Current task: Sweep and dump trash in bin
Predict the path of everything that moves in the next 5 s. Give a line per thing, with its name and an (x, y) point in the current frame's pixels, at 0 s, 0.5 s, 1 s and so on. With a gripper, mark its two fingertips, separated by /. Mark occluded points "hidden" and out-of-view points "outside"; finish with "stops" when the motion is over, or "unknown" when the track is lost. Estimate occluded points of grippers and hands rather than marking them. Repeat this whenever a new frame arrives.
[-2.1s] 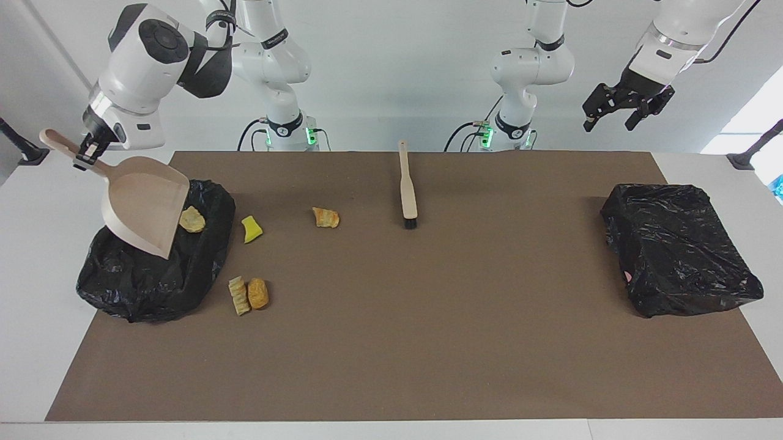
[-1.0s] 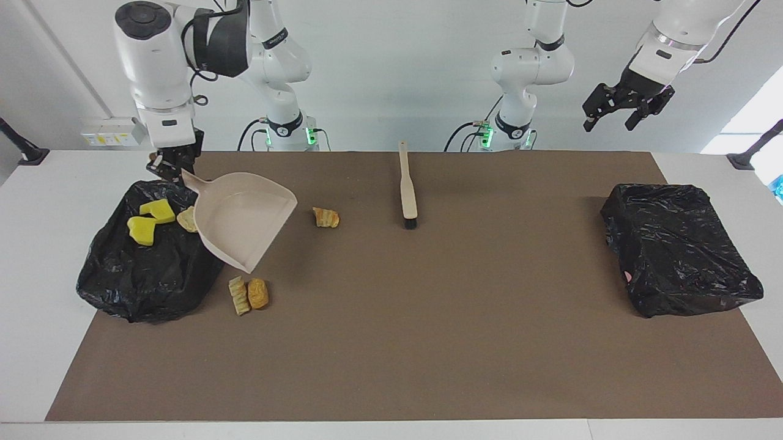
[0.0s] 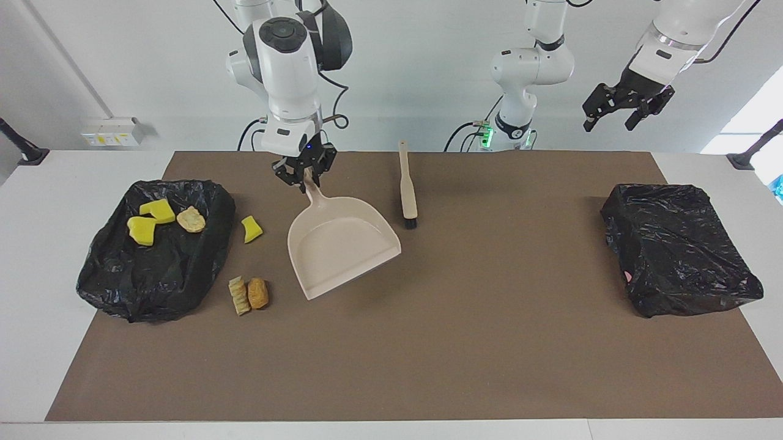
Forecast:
beige dustpan: (340, 242) (381, 272) (414, 298) (423, 307) stops
beige brush with black bristles: (407, 191) hidden hidden hidden hidden (407, 191) (407, 191) (407, 191) (407, 191) (407, 191) (386, 196)
robot's left gripper: (589, 129)/(628, 127) (589, 129)/(628, 127) (589, 129)/(628, 127) (589, 129)/(628, 127) (589, 129)/(628, 127) (589, 129)/(628, 127) (589, 129)/(628, 127) (588, 129)/(627, 127) (569, 157)/(609, 156) (504, 209)/(543, 210) (421, 232)/(457, 232)
robot's right gripper: (325, 192)/(337, 188) (368, 212)/(380, 211) (411, 247)/(422, 246) (407, 258)/(436, 257) (394, 225)/(430, 224) (385, 184)/(418, 184) (379, 158)/(408, 158) (386, 158)/(411, 157) (393, 163)/(409, 162) (401, 162)/(409, 162) (378, 163)/(386, 166)

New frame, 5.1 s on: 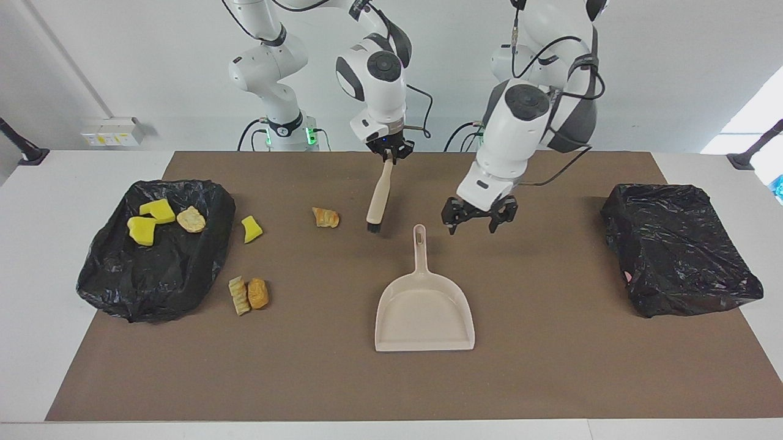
beige dustpan: (423, 307) (423, 307) (423, 307) (423, 307) (423, 307) (423, 307) (409, 304) (440, 278) (448, 250) (428, 246) (423, 247)
beige brush with black bristles: (380, 197) (323, 203) (278, 213) (245, 220) (244, 225) (264, 228) (286, 225) (242, 246) (230, 282) (279, 274) (313, 263)
yellow sponge piece: (251, 229) (251, 229) (251, 229) (251, 229) (253, 228) (261, 227) (297, 231) (305, 232) stops
pale ridged bread piece: (239, 295) (239, 295) (239, 295) (239, 295) (239, 295) (239, 295) (239, 295) (239, 295) (247, 292) (274, 281) (308, 268)
golden-brown bread roll: (258, 293) (258, 293) (258, 293) (258, 293) (258, 293) (258, 293) (258, 293) (258, 293) (267, 290) (297, 276) (330, 263)
robot's left gripper: (412, 230)/(447, 231) (400, 233)/(433, 235) (410, 249)/(443, 253) (407, 248)/(441, 253) (408, 249)/(432, 253) (417, 251)/(429, 254) (452, 241)/(462, 248) (515, 225)/(522, 236) (498, 219)/(502, 229) (477, 221)/(482, 230) (469, 217)/(472, 226)
robot's right gripper: (376, 164)/(383, 168) (341, 165)/(348, 169) (289, 175)/(298, 178) (247, 181)/(256, 183) (253, 187)/(262, 187) (297, 186)/(306, 186) (270, 187)/(280, 187) (213, 219)/(224, 220) (220, 251)/(230, 250) (273, 230)/(282, 229) (320, 214)/(328, 212)

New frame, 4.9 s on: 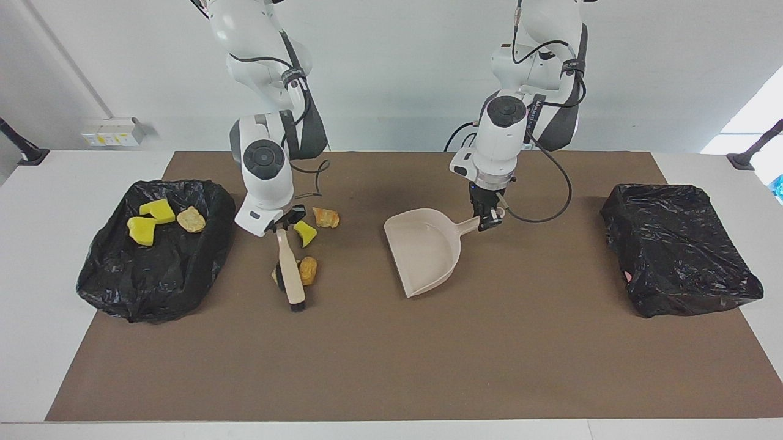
beige brush with black bristles: (290, 270) (388, 239) (399, 234) (360, 227) (293, 217) (296, 212) (321, 215) (356, 219) (385, 214) (409, 204) (394, 199)
yellow sponge piece: (305, 232) (305, 232) (305, 232) (305, 232) (305, 232) (309, 234) (328, 240) (364, 247) (392, 245) (411, 246) (394, 256)
orange-striped croissant piece: (325, 218) (325, 218) (325, 218) (325, 218) (325, 218) (328, 218) (340, 222) (371, 230) (388, 230) (398, 226) (402, 233)
pale ridged bread piece: (284, 275) (388, 246) (403, 243) (411, 240) (410, 240) (410, 240) (410, 241) (410, 242) (414, 243) (423, 246) (423, 248)
golden-brown bread roll: (307, 270) (408, 241) (420, 239) (429, 239) (432, 241) (432, 241) (432, 241) (432, 242) (434, 242) (440, 243) (441, 244)
robot's right gripper: (307, 218)/(316, 216) (365, 204)/(374, 201) (379, 188)/(388, 185) (315, 179)/(325, 178) (294, 173)/(302, 174) (304, 177)/(312, 179) (336, 179)/(344, 181) (365, 185)/(373, 186) (392, 175)/(400, 174) (407, 163)/(415, 160) (381, 161)/(390, 158)

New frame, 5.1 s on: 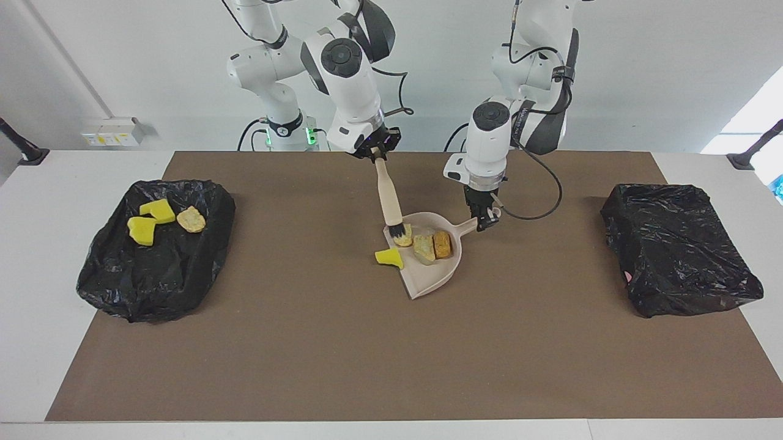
beige dustpan: (426, 251) (428, 254) (432, 259) (432, 259) (437, 262) (456, 264) (501, 255) (571, 241) (645, 217) (708, 202) (727, 214)
beige brush with black bristles: (389, 199) (347, 221) (366, 238) (394, 230) (386, 221) (372, 213) (385, 189) (411, 185) (419, 193) stops
yellow sponge piece: (389, 258) (389, 262) (392, 262) (408, 260) (411, 259) (427, 262) (473, 261) (542, 246) (618, 225) (681, 209) (695, 220)
orange-striped croissant piece: (403, 235) (401, 237) (405, 242) (412, 235) (418, 236) (433, 239) (473, 234) (539, 218) (612, 195) (672, 180) (689, 195)
pale ridged bread piece: (423, 248) (426, 252) (430, 257) (431, 258) (436, 260) (456, 262) (501, 255) (570, 241) (644, 217) (706, 201) (727, 212)
golden-brown bread roll: (442, 244) (444, 247) (447, 251) (448, 251) (452, 253) (471, 253) (513, 241) (581, 227) (650, 203) (714, 185) (739, 196)
robot's left gripper: (475, 222)/(480, 230) (475, 222)/(481, 230) (476, 225)/(483, 233) (476, 225)/(483, 233) (477, 225)/(484, 233) (492, 226)/(501, 233) (531, 206)/(542, 213) (600, 192)/(612, 199) (666, 165)/(679, 172) (732, 146)/(746, 153) (768, 154)/outside
robot's right gripper: (374, 161)/(383, 158) (334, 183)/(344, 181) (351, 206)/(360, 204) (385, 192)/(393, 189) (365, 187)/(373, 184) (352, 179)/(361, 177) (373, 159)/(381, 158) (400, 153)/(409, 153) (410, 164)/(418, 163) (407, 160)/(429, 159) (396, 156)/(426, 154)

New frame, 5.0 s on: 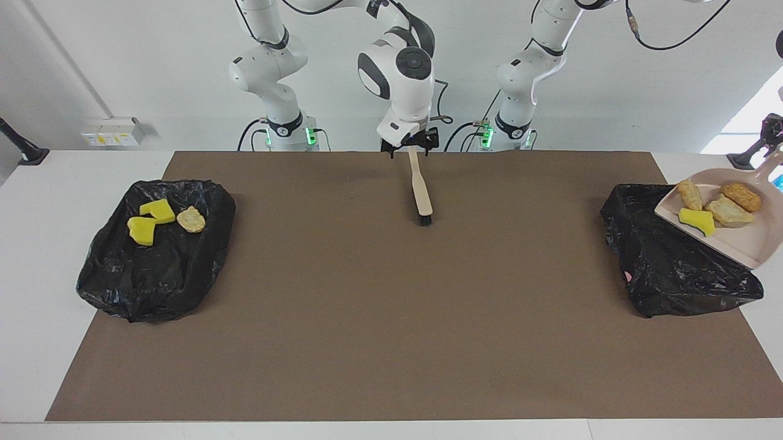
beige dustpan: (728, 215) (738, 220) (748, 221) (746, 216) (717, 211) (635, 219) (524, 238) (460, 272) (431, 289) stops
yellow sponge piece: (696, 221) (675, 237) (666, 232) (666, 230) (666, 230) hidden (666, 230) stops
orange-striped croissant piece: (690, 196) (679, 204) (648, 242) (648, 242) (648, 242) hidden (648, 242) stops
pale ridged bread piece: (728, 213) (715, 228) (682, 252) stops
golden-brown bread roll: (740, 197) (728, 215) (697, 239) (696, 241) hidden (696, 241) stops
robot's left gripper: (769, 155)/outside outside outside outside (772, 151)/outside (677, 158)/(692, 165) (540, 179)/(552, 184) (471, 213)/(484, 217) (433, 233)/(445, 236) (428, 233)/(440, 236) (427, 235)/(438, 237)
robot's right gripper: (394, 156)/(425, 154) (358, 158)/(393, 154) (300, 168)/(338, 162) (233, 182)/(274, 179) (185, 188)/(226, 191) (174, 169)/(217, 171) (185, 160)/(229, 163) (177, 157)/(220, 159) (168, 154)/(210, 157) stops

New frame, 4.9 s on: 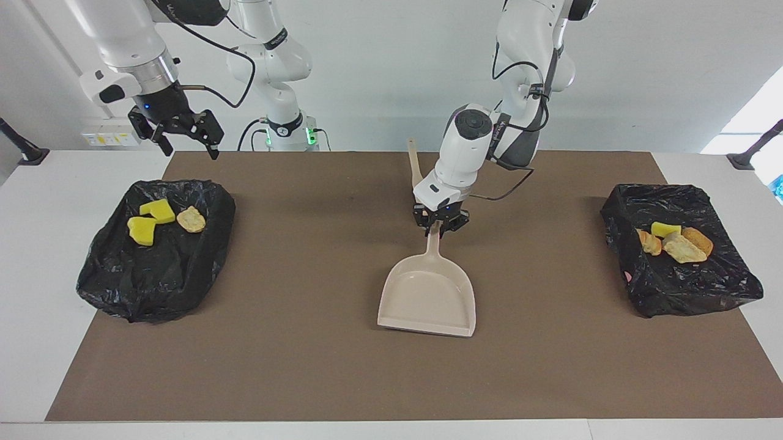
robot's left gripper: (427, 235)/(438, 236) (427, 236)/(438, 236) (427, 236)/(438, 236) (426, 238)/(443, 238) (425, 235)/(458, 235) (507, 211)/(542, 209) (545, 190)/(581, 190) (599, 170)/(635, 173) (615, 160)/(655, 163) (615, 129)/(661, 132) (602, 130)/(648, 132)

